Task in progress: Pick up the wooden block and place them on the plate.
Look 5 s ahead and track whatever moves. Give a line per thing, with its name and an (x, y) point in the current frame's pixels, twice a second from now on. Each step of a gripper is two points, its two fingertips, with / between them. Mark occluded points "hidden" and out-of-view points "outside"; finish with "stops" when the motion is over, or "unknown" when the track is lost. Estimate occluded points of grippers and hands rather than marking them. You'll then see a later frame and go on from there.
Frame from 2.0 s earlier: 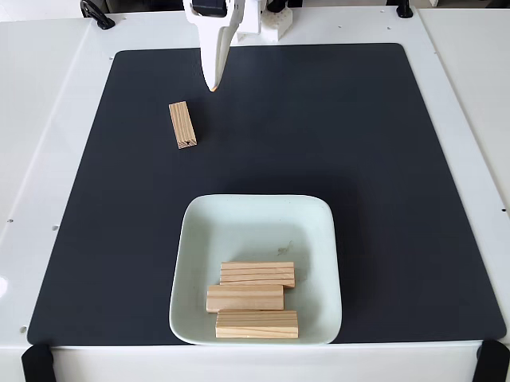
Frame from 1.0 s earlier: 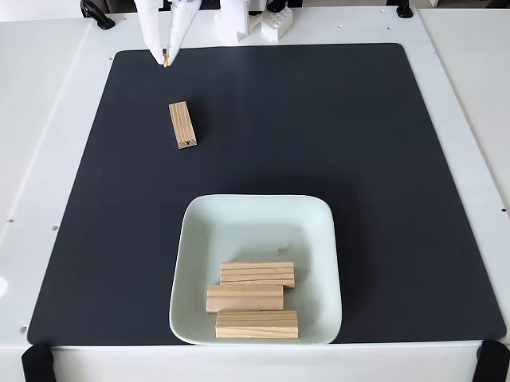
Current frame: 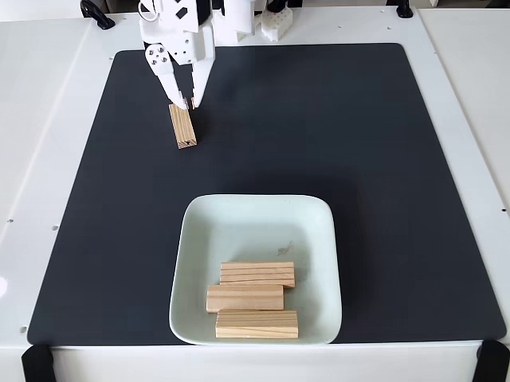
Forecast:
wooden block: (182, 125) (182, 125) (182, 125) (198, 120) (213, 115) (227, 116) (243, 141) (253, 171) (253, 187) (253, 219) (253, 239)
gripper: (193, 108)/(188, 109) (199, 103)/(159, 111) (193, 121)/(159, 128) (200, 126)/(188, 129) (208, 120)/(196, 123) (238, 115)/(233, 109) (255, 150)/(252, 144) (255, 181)/(254, 181) (255, 196)/(255, 198) (255, 194)/(253, 206) (255, 194)/(253, 206)

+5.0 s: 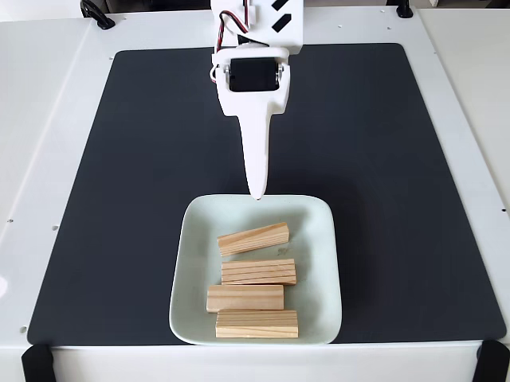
gripper: (255, 194)/(253, 206) (254, 193)/(254, 193) (264, 135)/(264, 135) (266, 45)/(266, 45) outside outside (247, 75)/(247, 75) (260, 87)/(260, 87) (263, 87)/(263, 87) (229, 87)/(229, 87) (230, 87)/(230, 87)

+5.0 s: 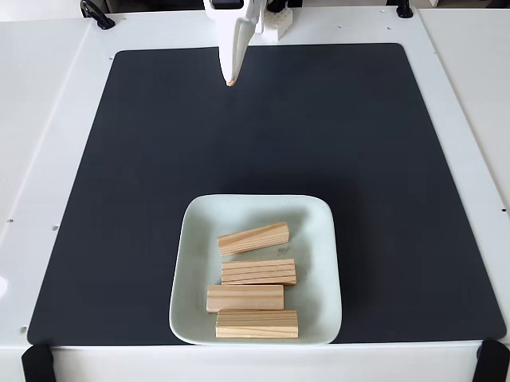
gripper: (230, 87)/(230, 87) (233, 88)/(233, 88) (239, 88)/(239, 88) (242, 88)/(242, 88) (257, 88)/(257, 88) stops

